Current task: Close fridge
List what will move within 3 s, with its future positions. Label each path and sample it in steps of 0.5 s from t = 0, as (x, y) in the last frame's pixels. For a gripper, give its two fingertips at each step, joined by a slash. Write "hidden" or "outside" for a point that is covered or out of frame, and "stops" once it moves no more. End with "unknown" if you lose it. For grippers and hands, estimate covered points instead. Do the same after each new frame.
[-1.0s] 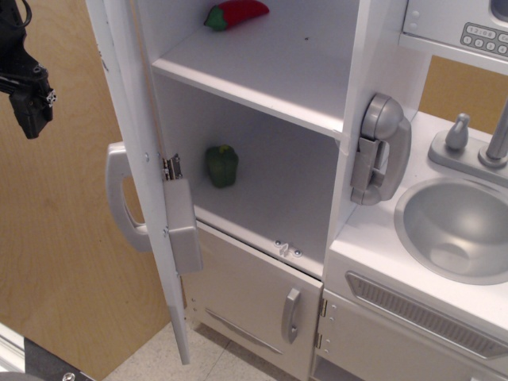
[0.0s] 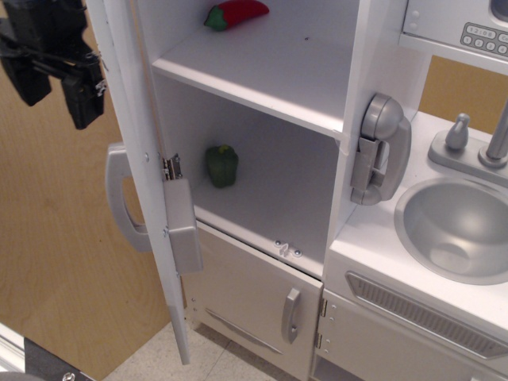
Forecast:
white fridge door: (148, 160) (190, 154) (229, 138) (245, 126) (249, 121) stops
black robot gripper: (31, 105)/(81, 128) (80, 97)/(130, 121) (130, 79)/(183, 98) (141, 62)/(196, 75) (146, 52)/(201, 64) (142, 47)/(198, 57) (139, 72)/(193, 87)

